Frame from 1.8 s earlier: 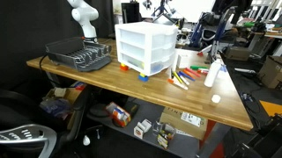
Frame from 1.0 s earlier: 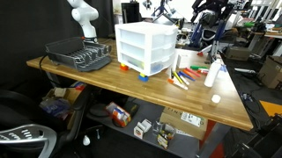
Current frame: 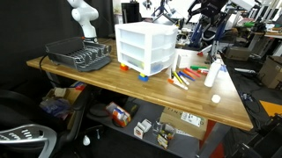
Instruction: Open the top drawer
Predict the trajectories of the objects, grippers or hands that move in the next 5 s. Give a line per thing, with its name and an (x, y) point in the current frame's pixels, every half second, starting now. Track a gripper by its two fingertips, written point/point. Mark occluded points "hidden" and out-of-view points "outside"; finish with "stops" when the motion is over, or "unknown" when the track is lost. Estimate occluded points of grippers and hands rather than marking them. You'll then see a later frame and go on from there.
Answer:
gripper: (203, 31)/(187, 24) (193, 34)/(180, 22) (191, 32)/(179, 18) (182, 23)/(171, 5) (188, 28)/(177, 11) (188, 27)/(177, 10) (186, 30)/(176, 13) (182, 44)/(173, 29) (181, 46)/(173, 32) (179, 47)/(172, 33) (178, 46)/(171, 33)

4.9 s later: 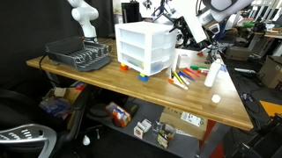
translucent white plastic drawer: (148, 36) (147, 35) (147, 35) (147, 35) (147, 35) (149, 36) (151, 36) (154, 37) (156, 37) (159, 38) (161, 38)
gripper: (179, 47)/(171, 34) (177, 45)/(170, 32) (172, 39)/(169, 33) (171, 36)/(169, 33) (171, 36)/(170, 33) (175, 36)/(173, 33) (177, 37)/(176, 34) (181, 38)/(179, 34) (185, 39)/(183, 35) (188, 40)/(187, 36) (191, 41)/(190, 37)

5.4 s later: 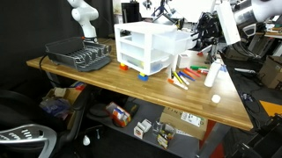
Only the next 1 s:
gripper: (194, 41)/(193, 37) (197, 46)/(192, 33) (203, 41)/(193, 22)

